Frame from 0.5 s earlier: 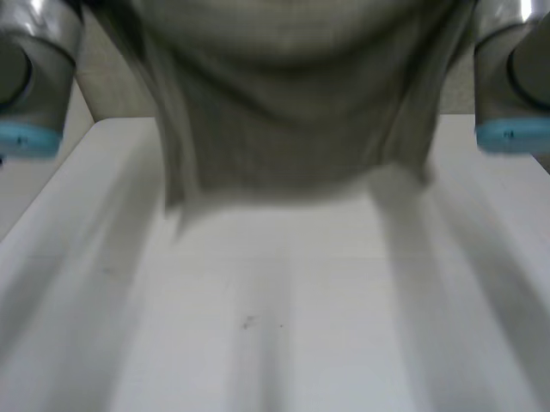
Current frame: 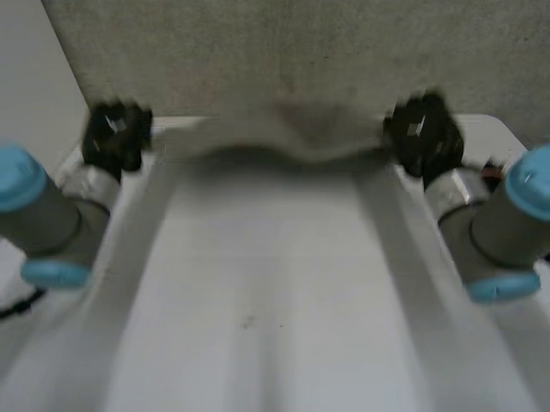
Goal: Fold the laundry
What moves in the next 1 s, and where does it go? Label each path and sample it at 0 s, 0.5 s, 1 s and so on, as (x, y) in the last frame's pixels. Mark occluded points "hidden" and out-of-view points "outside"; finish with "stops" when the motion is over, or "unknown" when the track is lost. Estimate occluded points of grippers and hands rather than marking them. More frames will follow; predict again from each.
gray towel: (277, 130) (278, 256) (282, 256)
robot's left hand: (127, 144) (80, 292) (95, 248)
robot's right hand: (434, 135) (471, 289) (472, 243)

